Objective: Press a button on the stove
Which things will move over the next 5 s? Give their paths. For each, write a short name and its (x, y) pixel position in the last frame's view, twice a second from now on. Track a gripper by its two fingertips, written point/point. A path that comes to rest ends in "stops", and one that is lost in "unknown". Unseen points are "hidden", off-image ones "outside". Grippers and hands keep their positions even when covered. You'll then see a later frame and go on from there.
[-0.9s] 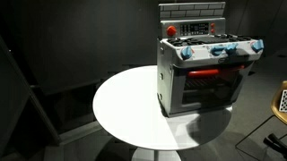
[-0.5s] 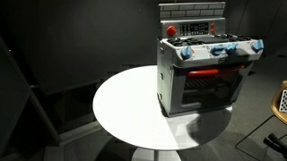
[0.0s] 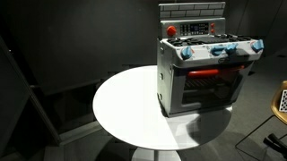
black robot gripper: outside outside outside outside outside outside (237, 17)/(255, 12) (225, 22)/(243, 17) (216, 26)/(233, 21) (212, 26)/(228, 20) (212, 25)/(229, 20)

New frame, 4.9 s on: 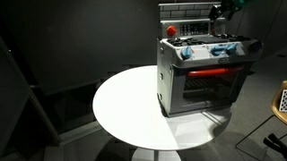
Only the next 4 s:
black robot gripper: (212, 25)/(229, 20) (212, 25)/(229, 20) (213, 25)/(230, 19) (213, 25)/(231, 19) (214, 25)/(232, 19) (215, 26)/(233, 20) (216, 27)/(233, 21) (219, 30)/(236, 25) (222, 34)/(239, 28)

